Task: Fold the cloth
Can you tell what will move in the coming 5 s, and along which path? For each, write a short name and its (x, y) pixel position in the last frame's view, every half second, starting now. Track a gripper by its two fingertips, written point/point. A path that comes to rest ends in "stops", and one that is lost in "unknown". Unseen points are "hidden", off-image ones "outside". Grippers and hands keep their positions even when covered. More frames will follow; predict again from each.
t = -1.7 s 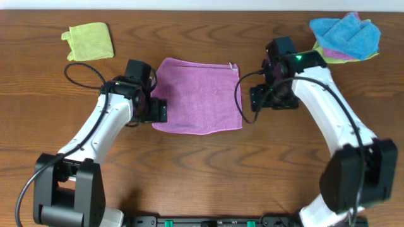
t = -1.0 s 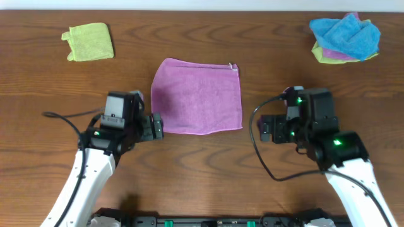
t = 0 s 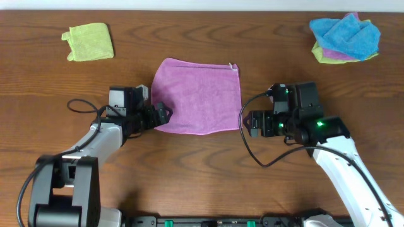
robot's left gripper: (153, 118)/(173, 112) (166, 123)/(182, 117) (175, 125)/(186, 118) (164, 128)/(175, 119) (157, 131)/(169, 125) (163, 124)/(175, 121) (167, 127)/(180, 123) (171, 128)/(184, 125) (179, 129)/(185, 127) (181, 136)/(185, 134) (173, 139)/(177, 133)
robot's right gripper: (244, 121)/(271, 120) (244, 121)/(271, 120) (244, 121)/(271, 120) (241, 115)/(263, 113) (230, 108)/(230, 108) (228, 102)/(228, 102) (237, 111)/(237, 111) (239, 116)/(239, 116) (241, 117)/(241, 117) stops

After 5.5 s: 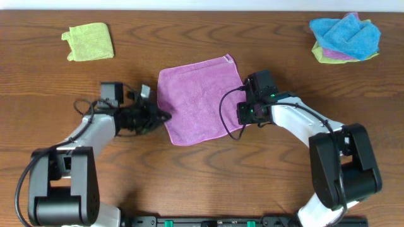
purple cloth: (203, 100) (203, 100) (203, 101) (204, 101) (205, 102) (207, 104) (207, 105) (204, 107) (205, 110) stops
robot's left gripper: (171, 116)/(171, 116) (151, 67)/(151, 66) (163, 81)/(164, 81) (175, 77)/(175, 77) (172, 78)/(172, 78) (173, 78)/(174, 78) (174, 67)/(175, 67) (169, 67)/(169, 67) (168, 69)/(168, 69) (172, 62)/(173, 62) (160, 70)/(161, 70)
robot's right gripper: (243, 116)/(243, 116) (243, 116)/(243, 116) (244, 118)/(244, 118) (244, 118)/(244, 118) (245, 121)/(245, 121) (248, 131)/(248, 131) (248, 137)/(248, 137) (234, 142)/(234, 142) (239, 149)/(239, 149) (236, 148)/(245, 148) (239, 123)/(261, 122)

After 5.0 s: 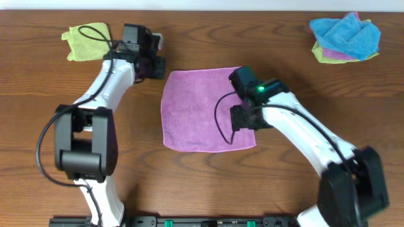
robot's left gripper: (160, 70)/(161, 70) (150, 101)/(150, 101) (151, 135)/(152, 135) (154, 140)/(158, 139) (164, 136)/(168, 135) (168, 142)/(171, 141) (171, 141)/(174, 140) (171, 140)/(174, 139) (168, 145)/(172, 144) stops
robot's right gripper: (239, 123)/(261, 122) (281, 109)/(303, 111) (267, 127)/(286, 130) (263, 123)/(281, 126) (257, 128)/(273, 131) (256, 129)/(272, 132) (256, 128)/(272, 131) (257, 127)/(272, 130) (257, 128)/(272, 131) (254, 137)/(267, 140) (248, 141)/(259, 143)

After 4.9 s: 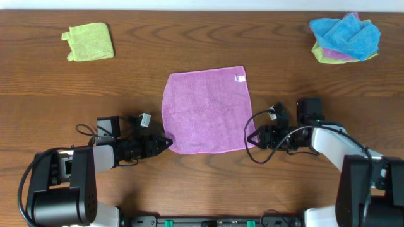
purple cloth: (208, 110) (208, 110) (208, 110) (208, 110) (208, 110) (208, 110) (210, 107) (210, 103) (209, 98) (206, 92) (205, 89)
robot's left gripper: (167, 143)/(172, 142) (167, 143)/(172, 142) (167, 140)/(171, 139) (170, 141)/(174, 140) (172, 141)/(172, 141) (172, 141)/(173, 141) (172, 126)/(172, 126) (172, 125)/(172, 125) (171, 115)/(171, 115) (166, 103)/(166, 103) (162, 96)/(162, 96)
robot's right gripper: (248, 140)/(260, 142) (248, 141)/(257, 143) (241, 143)/(249, 144) (242, 143)/(250, 144) (244, 141)/(253, 143) (246, 142)/(253, 143) (252, 143)/(252, 143) (254, 128)/(254, 128) (251, 118)/(251, 118) (250, 103)/(250, 103) (244, 96)/(244, 96)

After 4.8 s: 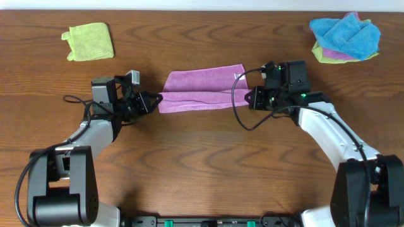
purple cloth: (205, 89) (205, 88) (202, 81) stops
robot's left gripper: (162, 97)/(162, 97) (161, 91)/(161, 91) (162, 67)/(162, 67) (166, 71)/(166, 71) (167, 74)/(167, 74) (159, 76)/(160, 76) (159, 79)/(160, 79) (149, 76)/(155, 74) (166, 70)/(166, 70) (168, 78)/(168, 78) (168, 82)/(169, 82)
robot's right gripper: (245, 97)/(245, 97) (241, 86)/(241, 86) (237, 71)/(237, 71) (238, 78)/(238, 78) (239, 83)/(239, 83) (235, 85)/(235, 85) (234, 84)/(241, 85) (230, 84)/(249, 86) (249, 76)/(249, 76) (242, 76)/(260, 77) (239, 73)/(264, 77)

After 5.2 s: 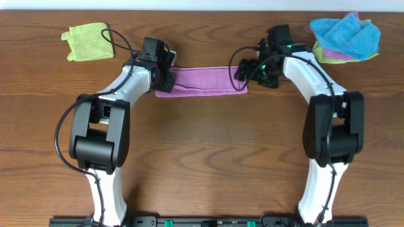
purple cloth: (201, 82) (201, 82) (199, 82) (196, 82) (192, 79) (187, 78) (184, 78) (179, 78) (175, 79) (170, 79) (167, 79)
robot's left gripper: (169, 82)/(169, 82) (169, 82)/(169, 82) (169, 82)/(169, 82) (169, 82)/(169, 83) (169, 83)/(169, 83) (169, 83)/(169, 83) (168, 82)/(168, 82) (161, 61)/(162, 61) (129, 53)/(130, 53) (127, 57)/(127, 57) (127, 57)/(128, 57)
robot's right gripper: (234, 77)/(256, 83) (224, 77)/(238, 84) (233, 82)/(233, 82) (229, 80)/(229, 80) (217, 67)/(217, 67) (207, 66)/(207, 66) (197, 65)/(197, 65) (197, 65)/(197, 65) (182, 68)/(182, 68) (172, 68)/(172, 68) (163, 77)/(163, 77)

